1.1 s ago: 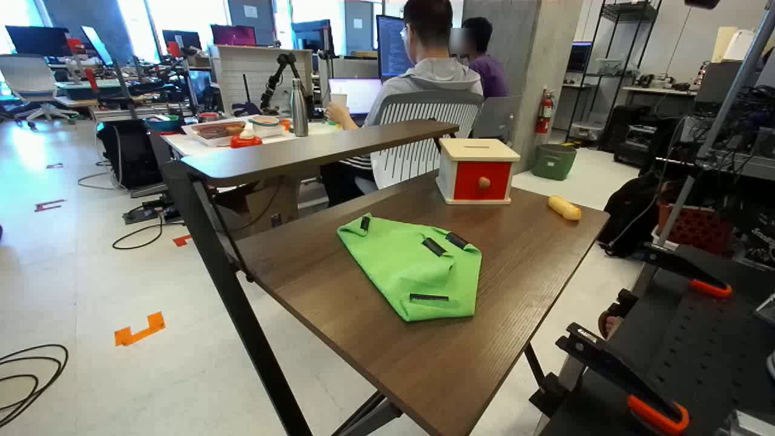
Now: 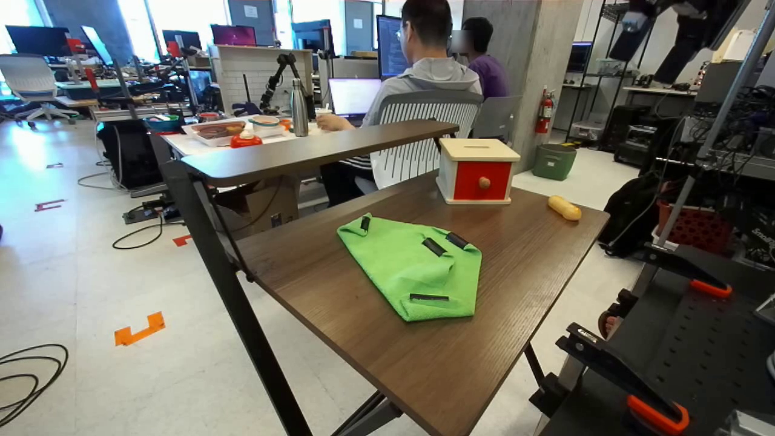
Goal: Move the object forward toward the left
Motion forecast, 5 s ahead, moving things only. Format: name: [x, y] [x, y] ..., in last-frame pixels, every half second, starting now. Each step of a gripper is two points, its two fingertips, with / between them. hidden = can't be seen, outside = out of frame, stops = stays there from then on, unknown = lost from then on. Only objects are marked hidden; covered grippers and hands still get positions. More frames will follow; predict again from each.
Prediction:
yellow toy bread roll: [564, 208] [564, 208] [564, 208] [564, 208] [564, 208] [564, 208] [565, 207] [564, 191] [563, 172] [549, 156] [486, 155]
gripper: [661, 82]/[622, 62] [648, 122]/[604, 111] [633, 160]/[589, 155] [624, 189]/[580, 186] [608, 197]/[565, 195] [595, 204]/[556, 203] [570, 205]/[553, 206] [561, 201]/[546, 201] [577, 182]/[562, 183] [537, 148]/[522, 149] [475, 145]/[459, 146]

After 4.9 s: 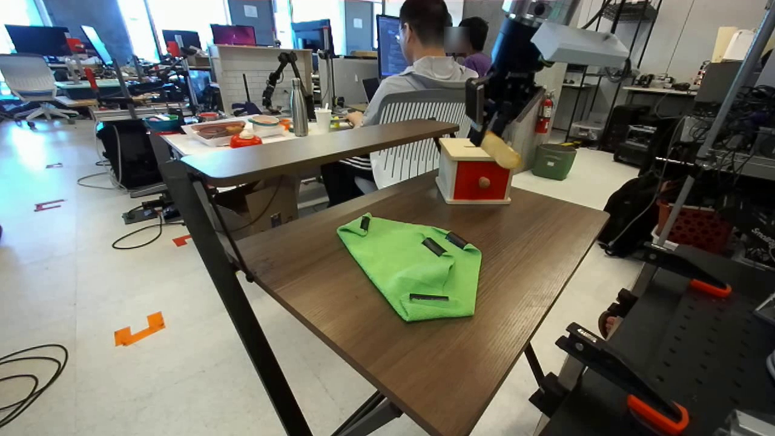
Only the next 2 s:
yellow toy bread roll: [501, 151] [448, 164] [426, 187] [426, 198] [425, 209]
gripper: [491, 143]/[475, 144] [442, 157]/[425, 158] [425, 179]/[410, 180] [426, 198]/[411, 200] [431, 204]/[407, 207]

